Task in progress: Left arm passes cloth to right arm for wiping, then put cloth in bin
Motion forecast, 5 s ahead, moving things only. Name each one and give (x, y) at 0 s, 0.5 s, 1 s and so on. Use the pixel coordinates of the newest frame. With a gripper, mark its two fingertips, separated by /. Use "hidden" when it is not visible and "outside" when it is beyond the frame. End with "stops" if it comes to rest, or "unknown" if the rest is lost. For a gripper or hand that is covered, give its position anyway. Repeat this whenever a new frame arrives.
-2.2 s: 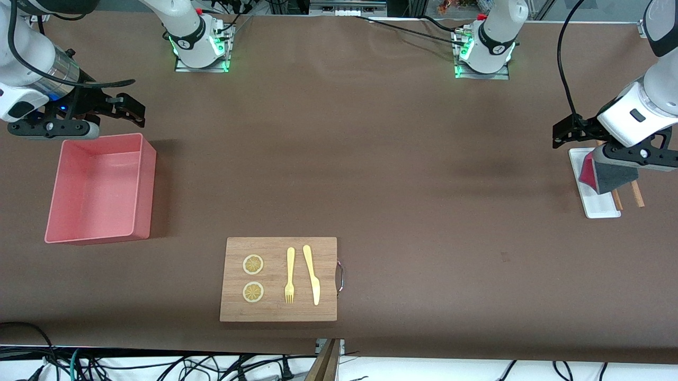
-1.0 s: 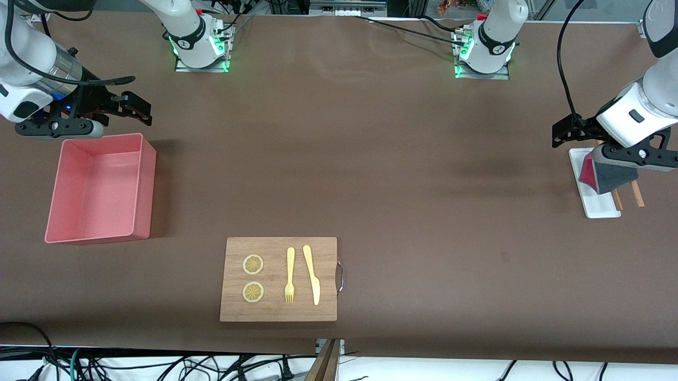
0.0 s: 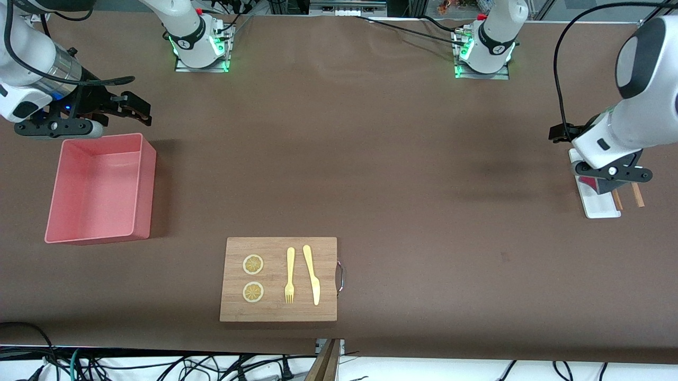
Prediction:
grey and pink cloth: (610, 168) hidden (610, 168) (610, 168) (610, 168) (610, 168) (610, 168) (611, 169) (613, 171) hidden (520, 198)
robot's left gripper: (557, 139)/(599, 143) (565, 144)/(607, 149) (535, 150)/(570, 153) (553, 167)/(584, 168) (571, 173)/(597, 173) (584, 173)/(605, 172) (597, 176)/(613, 175) (608, 176)/(608, 176) (611, 181)/(611, 181) (593, 181)/(594, 181) (546, 176)/(547, 176)

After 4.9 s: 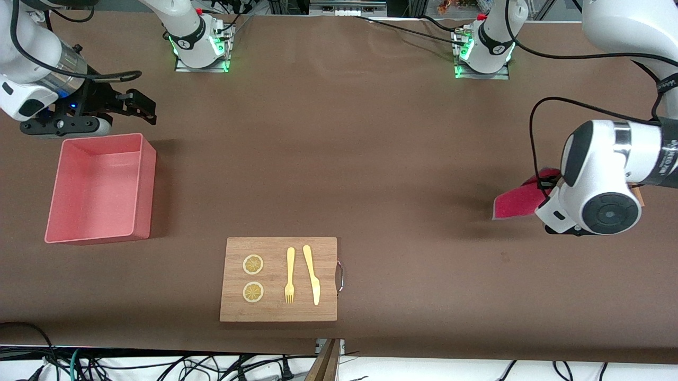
grey and pink cloth: (529, 197) (466, 202) (406, 206) (355, 201) (305, 187) (300, 186) (297, 188) (297, 192) (276, 196) (246, 193) (228, 189)
robot's left gripper: (557, 176)/(558, 176) (480, 180)/(481, 180) (408, 184)/(409, 184) (348, 179)/(348, 179) (294, 162)/(295, 162) (283, 160)/(283, 160) (284, 163)/(284, 163) (286, 168)/(288, 165) (333, 173)/(351, 151) (416, 170)/(448, 154) (484, 187)/(522, 181)
robot's right gripper: (114, 124)/(154, 122) (134, 131)/(171, 120) (149, 134)/(170, 102) (209, 156)/(212, 118) (252, 190)/(252, 154) (290, 199)/(292, 164) (299, 199)/(302, 172) (294, 195)/(294, 194) (274, 197)/(274, 196) (236, 184)/(236, 183) (203, 168)/(204, 168)

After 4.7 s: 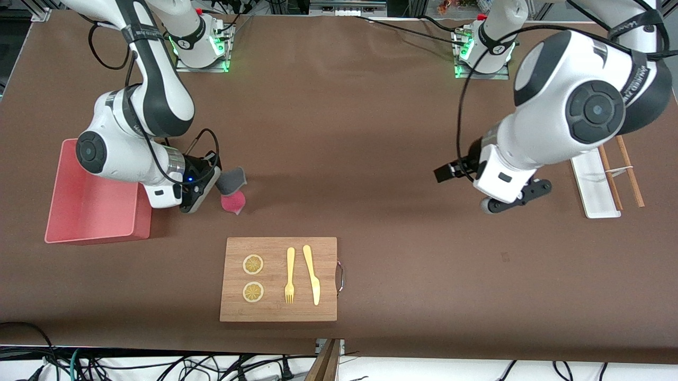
grey and pink cloth: (232, 189) (225, 189) (218, 189) (250, 191) (292, 188) (289, 180) (226, 184) (171, 189) (128, 179) (113, 175) (117, 180)
robot's left gripper: (442, 176)/(477, 164) (525, 194)/(564, 191) (586, 185)/(630, 190) (528, 125)/(570, 135) (555, 133)/(597, 137) (555, 133)/(597, 137) (560, 132)/(604, 136) (549, 123)/(591, 127) (545, 128)/(587, 132) stops
robot's right gripper: (222, 180)/(222, 179) (199, 165)/(200, 165) (208, 184)/(209, 183) (256, 184)/(257, 184) (312, 176)/(312, 176) (275, 184)/(276, 184) (214, 187)/(214, 187) (146, 185)/(146, 185) (122, 168)/(122, 168) (86, 155)/(87, 155) (97, 172)/(105, 171)

